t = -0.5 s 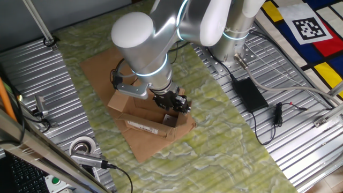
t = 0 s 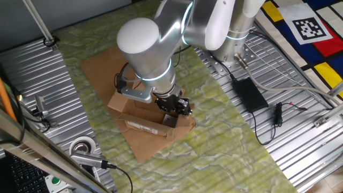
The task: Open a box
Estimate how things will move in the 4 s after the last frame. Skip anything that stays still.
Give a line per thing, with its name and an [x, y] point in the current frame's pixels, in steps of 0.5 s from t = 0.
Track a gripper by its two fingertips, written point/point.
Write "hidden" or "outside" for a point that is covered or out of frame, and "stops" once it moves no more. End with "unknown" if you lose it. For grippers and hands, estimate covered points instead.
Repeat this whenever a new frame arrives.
gripper: [185, 115]/[170, 112] [184, 116]/[170, 113] [184, 118]/[170, 115] [184, 119]/[171, 115] [182, 119]/[173, 116] [177, 117]/[176, 117] [175, 116]/[175, 116] [176, 115]/[175, 115] [179, 114]/[173, 112]

